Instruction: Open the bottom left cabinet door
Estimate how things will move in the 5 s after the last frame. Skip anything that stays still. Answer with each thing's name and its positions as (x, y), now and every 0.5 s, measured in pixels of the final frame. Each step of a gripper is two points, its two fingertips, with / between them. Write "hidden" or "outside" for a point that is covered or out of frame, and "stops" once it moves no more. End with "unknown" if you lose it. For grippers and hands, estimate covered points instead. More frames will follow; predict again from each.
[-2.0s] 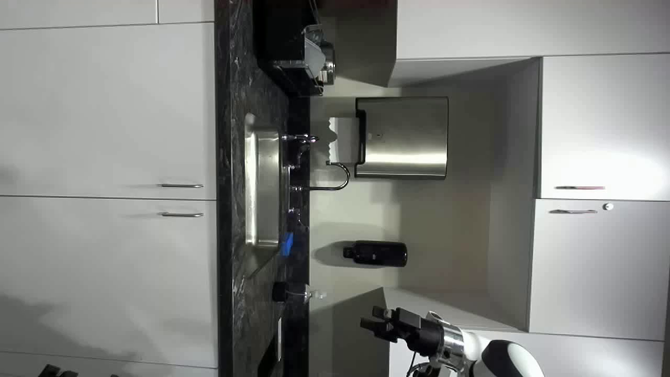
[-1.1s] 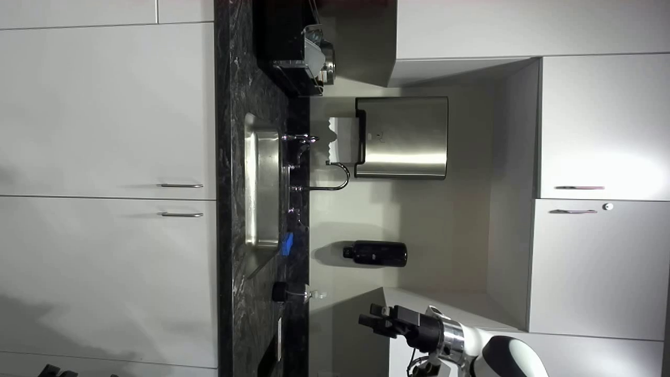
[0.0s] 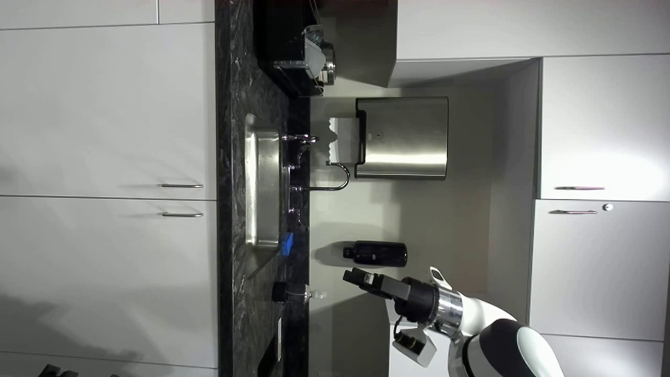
gripper: (345, 274)/(351, 272) (346, 270)/(352, 268) (330, 230)/(337, 219) (293, 218)/(292, 201) (261, 219)/(254, 200) (258, 220)/(249, 201) (229, 210)/(217, 184) (223, 200)/(211, 169) (207, 200)/(192, 168) (205, 201)/(190, 168) (197, 195)/(187, 162)

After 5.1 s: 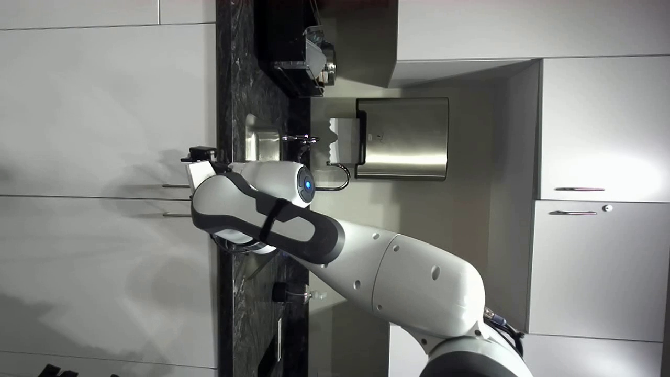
gripper: (196, 195)/(187, 161) (198, 195)/(192, 164) (194, 188)/(191, 173) (189, 186)/(188, 183) (189, 185)/(188, 182) (185, 185)/(185, 182) (175, 183)/(175, 180) (157, 178)/(157, 174) (127, 168)/(125, 151) (63, 146)/(19, 89) (159, 226)/(127, 192)

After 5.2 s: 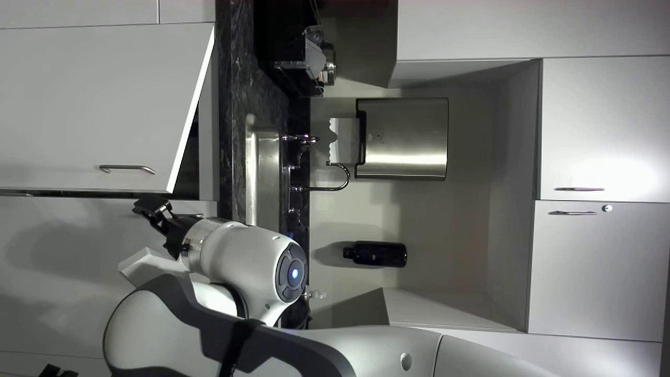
white cabinet door with metal handle: (96, 107) (96, 107) (96, 107) (95, 105) (93, 101) (88, 94) (82, 83) (74, 60) (71, 42) (74, 32) (77, 21)
gripper: (170, 239)/(142, 208) (181, 242)/(165, 219) (173, 207)/(170, 201) (170, 179)/(170, 179) (155, 169)/(155, 169) (131, 170)/(131, 169) (100, 145)/(100, 145) (66, 105)/(66, 104) (40, 60)/(40, 60) (15, 1)/(14, 0) (15, 5)/(14, 4)

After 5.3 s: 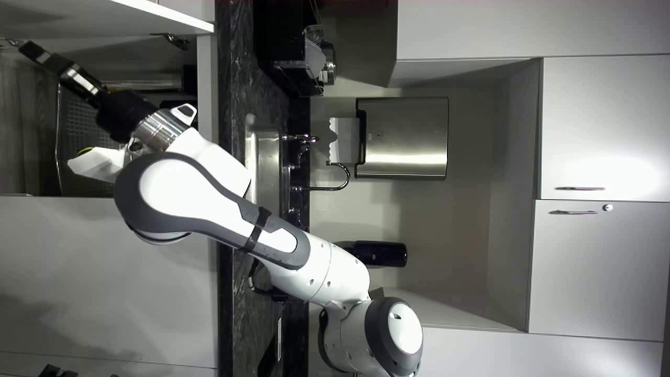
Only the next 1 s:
gripper: (31, 51)/(30, 50) (98, 103)/(97, 102) (117, 135)/(97, 118)

